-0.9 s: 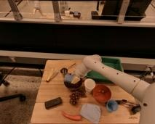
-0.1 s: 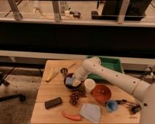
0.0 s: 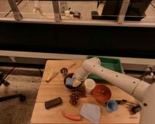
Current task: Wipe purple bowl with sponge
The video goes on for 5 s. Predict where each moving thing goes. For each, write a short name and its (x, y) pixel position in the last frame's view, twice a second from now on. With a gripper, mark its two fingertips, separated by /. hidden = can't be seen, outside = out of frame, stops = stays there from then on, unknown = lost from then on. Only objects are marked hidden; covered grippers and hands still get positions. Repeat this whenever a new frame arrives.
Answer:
blue sponge: (70, 82) (68, 84) (65, 86) (63, 84) (63, 83) (65, 85) (64, 88) (59, 90) (57, 89) (59, 89) (61, 89)
dark purple bowl: (73, 82) (70, 83) (66, 86) (65, 86) (64, 85) (66, 85) (65, 88) (62, 89) (60, 90) (61, 89) (62, 88)
black rectangular eraser: (53, 103) (53, 103) (53, 103) (53, 103) (53, 103) (53, 103) (53, 103) (51, 104) (51, 105) stops
robot's right gripper: (73, 82)/(72, 81) (71, 85)/(71, 83) (66, 87)/(65, 85) (62, 85)/(62, 83) (65, 82)/(65, 81) (68, 84)/(67, 83) (67, 88)/(67, 87) (62, 90)/(62, 88) (59, 89)/(59, 88) (62, 88)/(61, 87) (64, 88)/(63, 87)

